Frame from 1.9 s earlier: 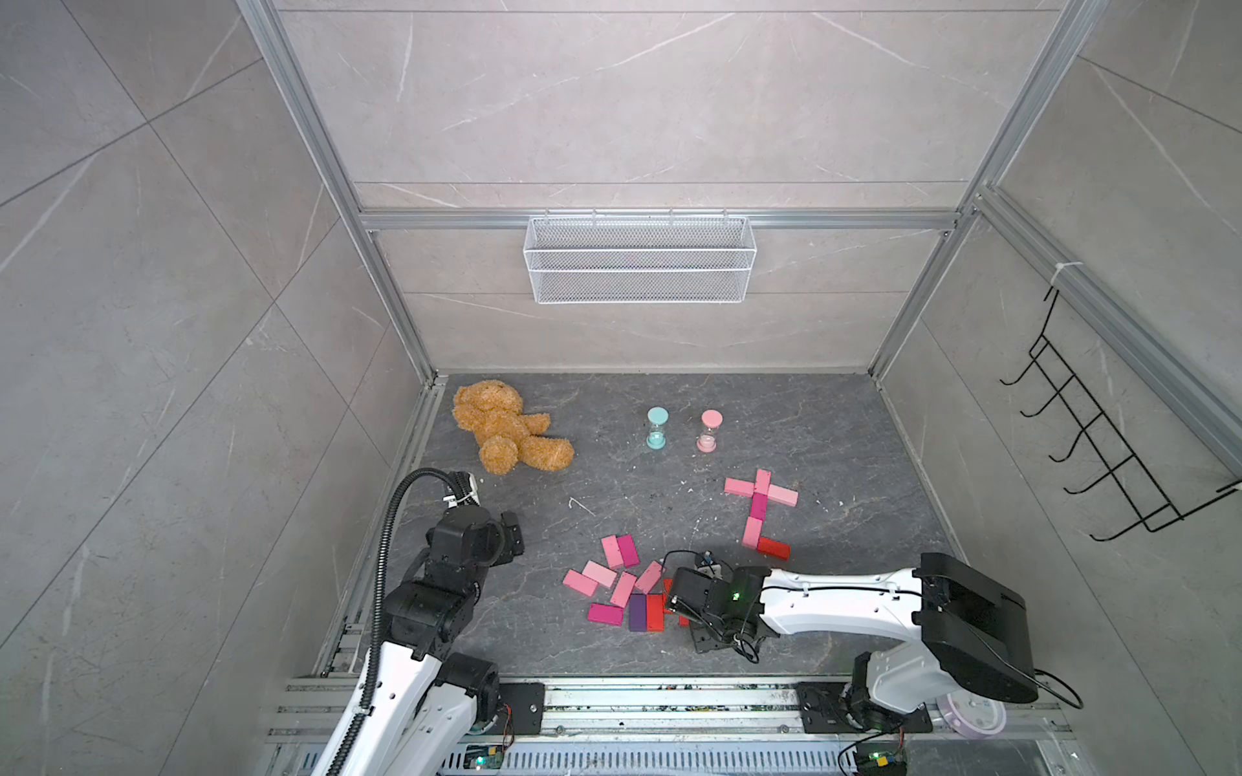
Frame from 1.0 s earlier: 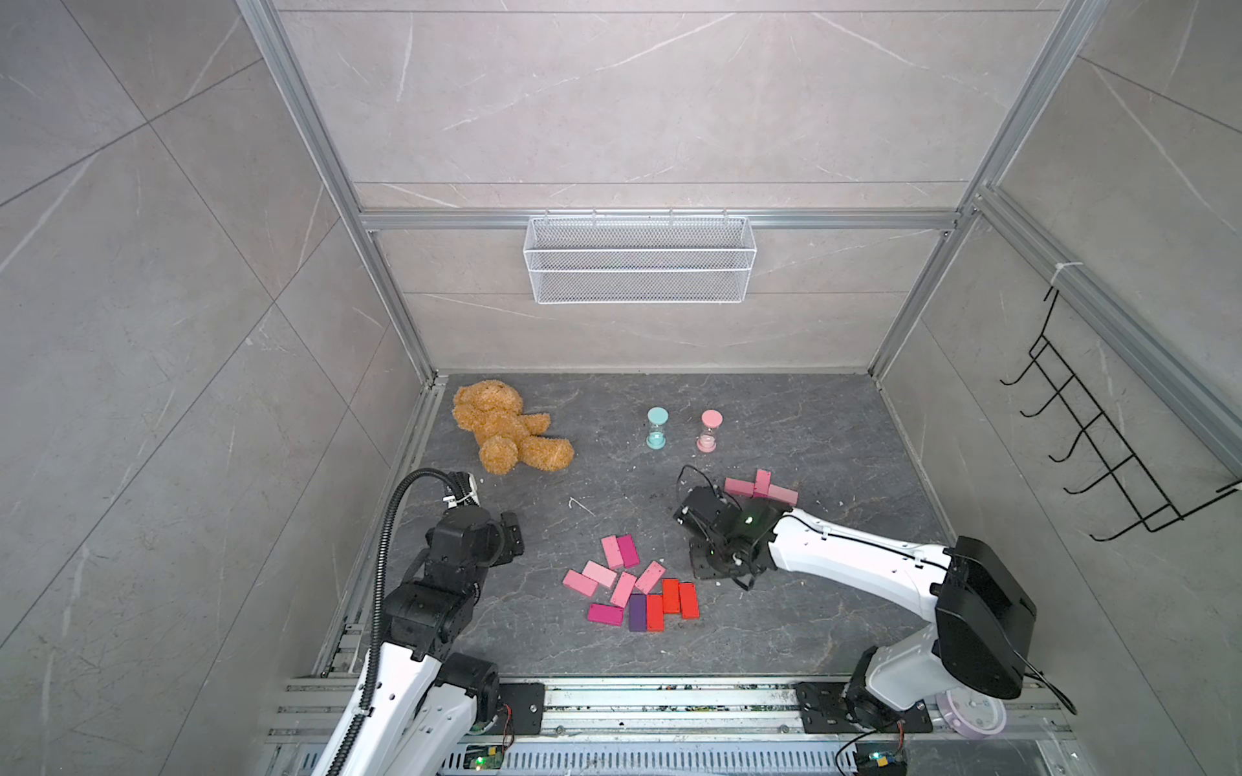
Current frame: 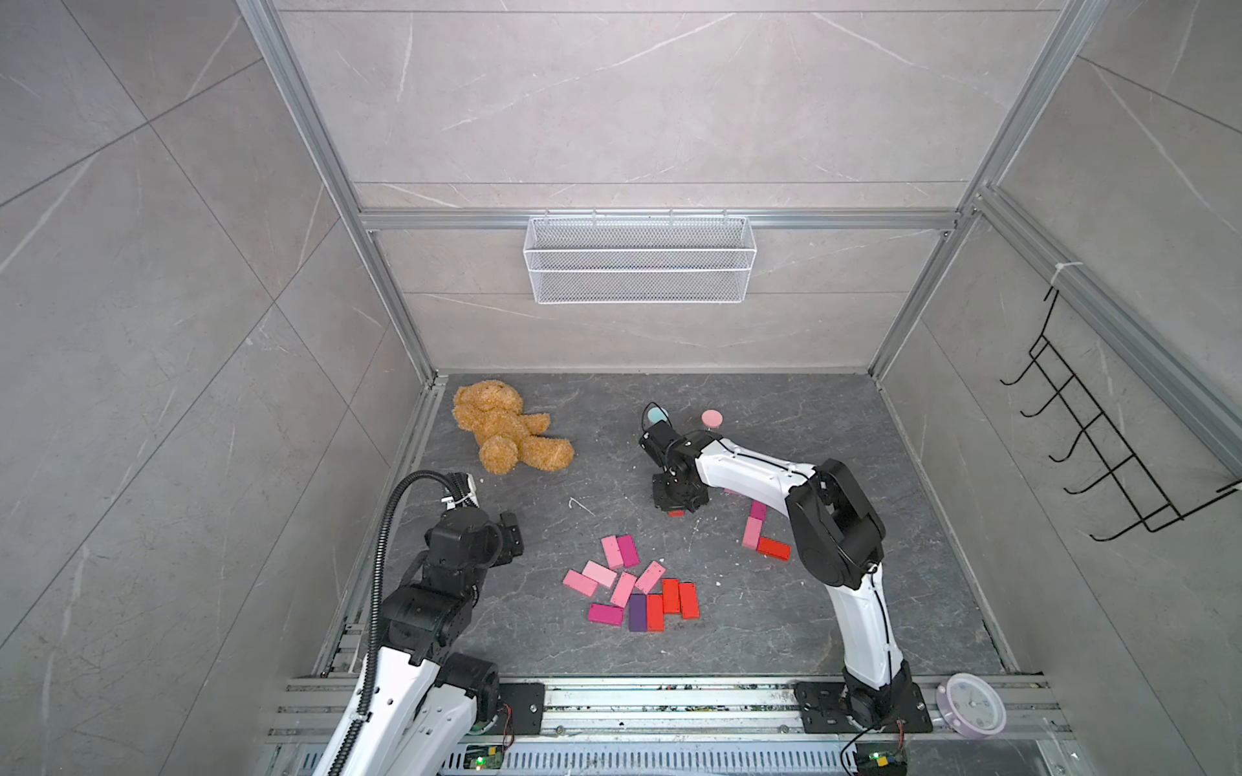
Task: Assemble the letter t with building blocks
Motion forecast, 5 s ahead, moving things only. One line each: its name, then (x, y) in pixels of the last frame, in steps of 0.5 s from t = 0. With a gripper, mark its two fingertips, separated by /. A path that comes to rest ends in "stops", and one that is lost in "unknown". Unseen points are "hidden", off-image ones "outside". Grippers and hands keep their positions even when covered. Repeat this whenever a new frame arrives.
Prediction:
red block: (689, 601) (689, 601) (689, 601) (689, 601) (689, 601) (691, 603) hidden hidden hidden (636, 484) (644, 495)
robot's right gripper: (667, 504)/(681, 503) (664, 497)/(678, 496) (658, 500)/(687, 498) (681, 569)/(711, 563) (685, 605)/(712, 599) (683, 606)/(707, 601) (690, 604)/(711, 598) (688, 596)/(699, 586) (651, 496)/(657, 484) (634, 490)/(637, 478) (648, 500)/(649, 488)

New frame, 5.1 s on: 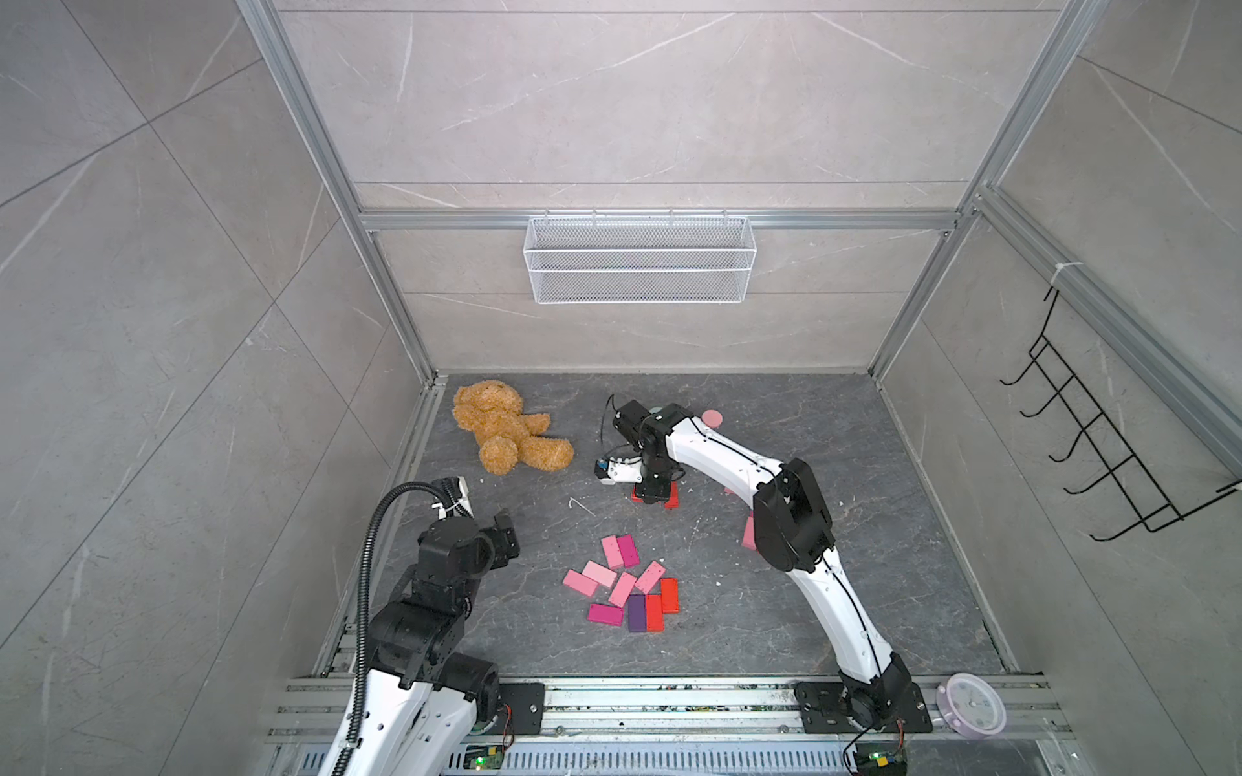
robot's right gripper: (649, 501)/(650, 489) (651, 506)/(652, 493) (652, 506)/(652, 493) (653, 505)/(653, 493) (656, 504)/(657, 492) (658, 507)/(659, 490) (647, 494)/(650, 474) (662, 500)/(678, 482) (664, 604)/(686, 591) (661, 599)/(684, 591) (674, 599)/(696, 592)

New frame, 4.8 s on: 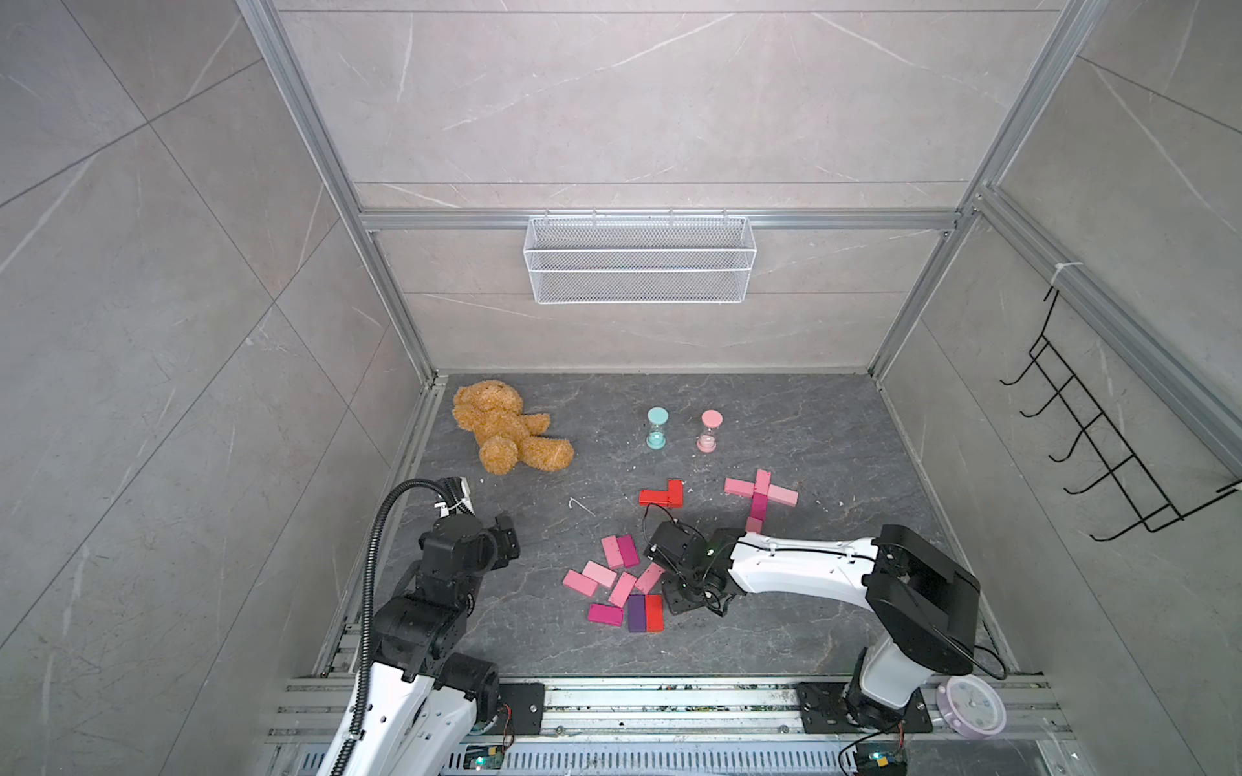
robot's right gripper: (670, 598)/(692, 591) (676, 595)/(689, 590) (686, 566)/(697, 556) (697, 492)/(704, 479) (702, 499)/(705, 486) (702, 507)/(705, 495) stops

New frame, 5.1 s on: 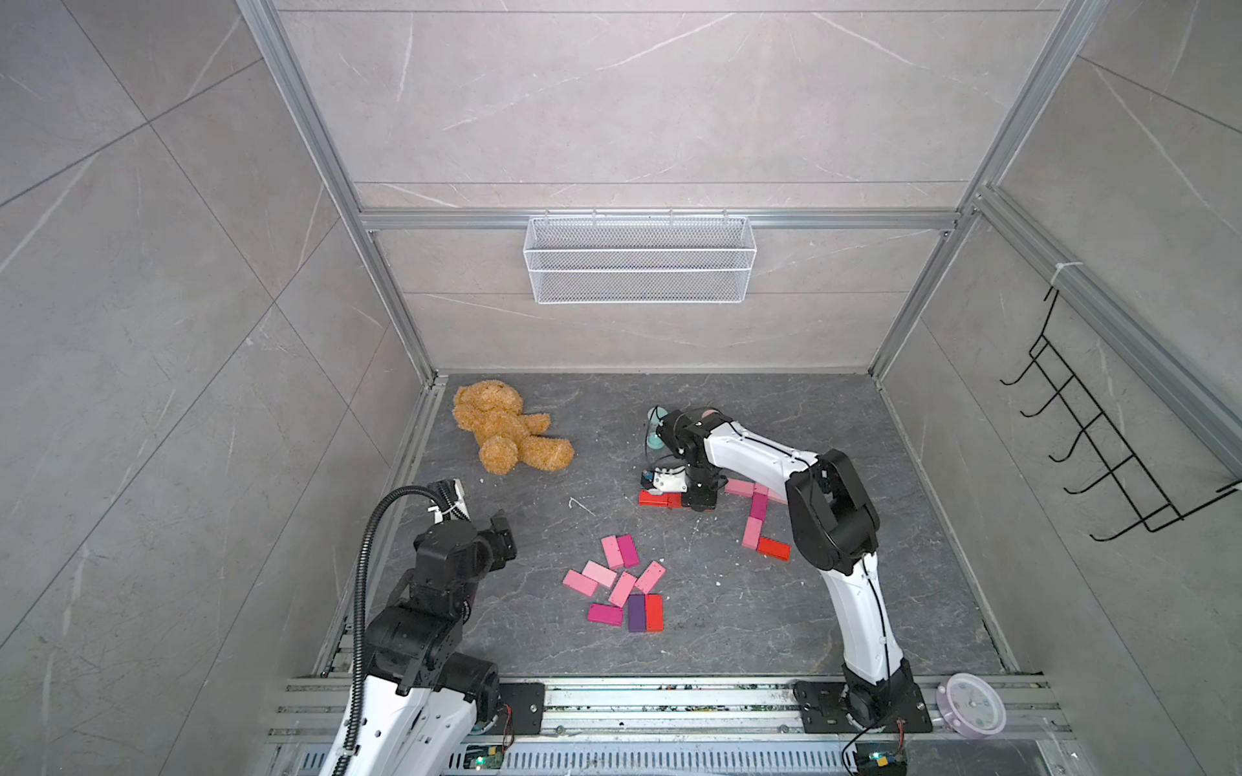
robot's right gripper: (699, 509)/(700, 496) (698, 509)/(699, 496) (696, 507)/(696, 494) (695, 508)/(695, 494) (694, 508)/(694, 495) (694, 509)/(694, 494) (693, 510)/(694, 494) (693, 513)/(694, 489) (692, 498)/(697, 472) (690, 452)/(703, 413) (699, 410)/(729, 384)

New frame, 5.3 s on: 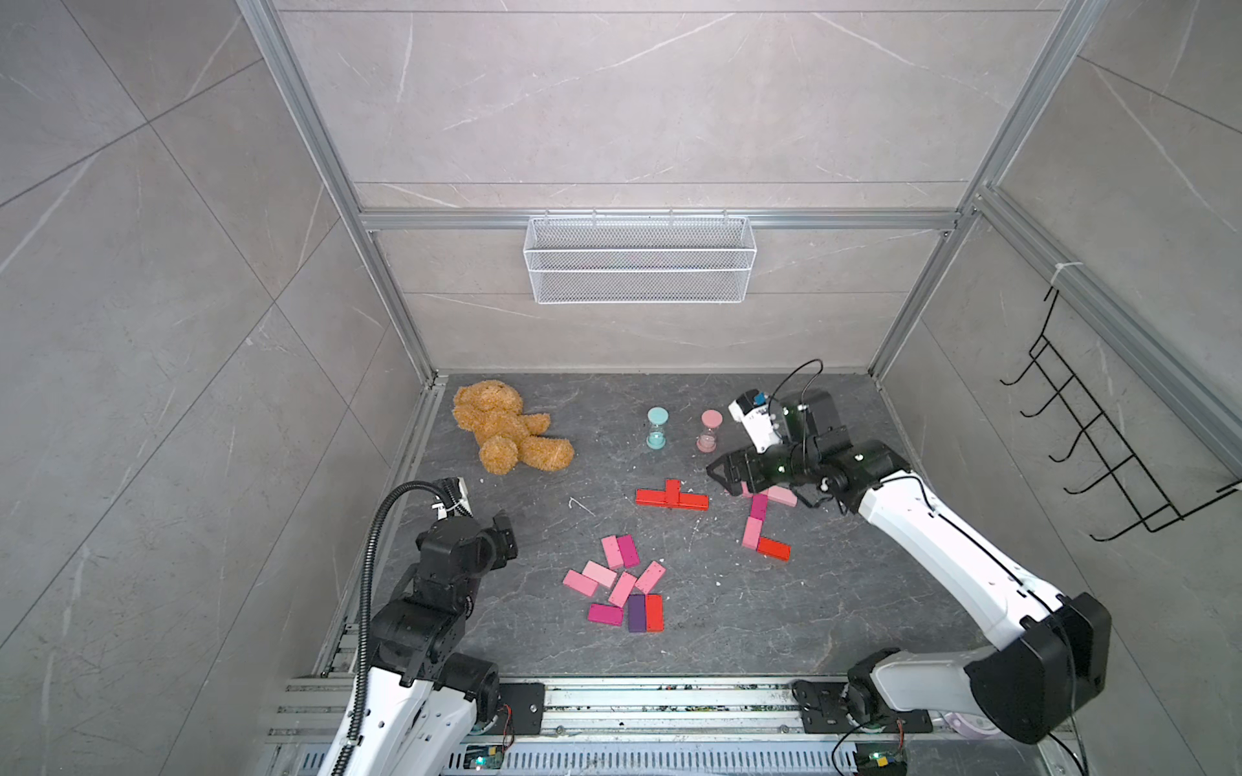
red block: (654, 613) (654, 613) (654, 613) hidden hidden hidden hidden hidden (671, 527) stops
robot's right gripper: (707, 471)/(741, 456) (676, 597)/(709, 585) (654, 620)/(683, 612) (644, 616)/(670, 610) (654, 614)/(669, 610) (668, 586)/(683, 584) (661, 530)/(676, 529) stops

